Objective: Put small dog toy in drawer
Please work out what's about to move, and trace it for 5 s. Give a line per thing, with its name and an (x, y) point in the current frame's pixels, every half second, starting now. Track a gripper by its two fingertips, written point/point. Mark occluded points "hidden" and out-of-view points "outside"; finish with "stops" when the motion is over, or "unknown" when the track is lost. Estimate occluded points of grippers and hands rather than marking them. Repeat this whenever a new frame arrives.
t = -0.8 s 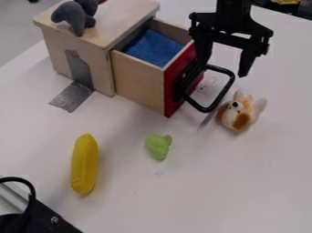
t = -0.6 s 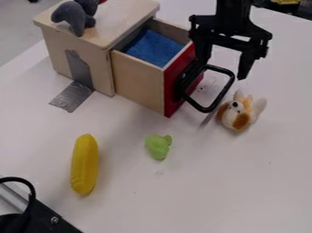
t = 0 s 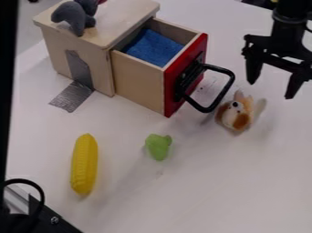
brown and white plush dog: (240, 112) (238, 113) (228, 117) (226, 122) (224, 128) (223, 130) (223, 130) (223, 130) (223, 130) (224, 132) (233, 130)
black robot gripper: (252, 83)/(289, 98) (255, 96)/(289, 115) (233, 101)/(264, 123) (241, 102)/(265, 118) (249, 103)/(267, 112) (245, 95)/(271, 108) (225, 100)/(261, 120) (212, 112)/(246, 131) (210, 122)/(243, 143) (202, 134)/(234, 156) (204, 139)/(230, 157)

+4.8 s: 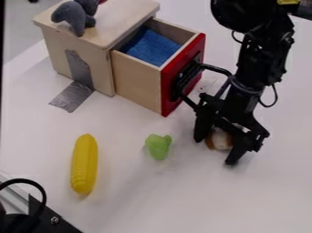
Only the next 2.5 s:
brown and white plush dog: (224, 132) (246, 126) (257, 122) (250, 122) (244, 122) (242, 123)
black robot gripper: (197, 141)/(229, 163) (214, 135)/(232, 147) (229, 121)/(238, 126) (239, 102)/(253, 107) (241, 108)/(270, 120) (231, 115)/(260, 132)

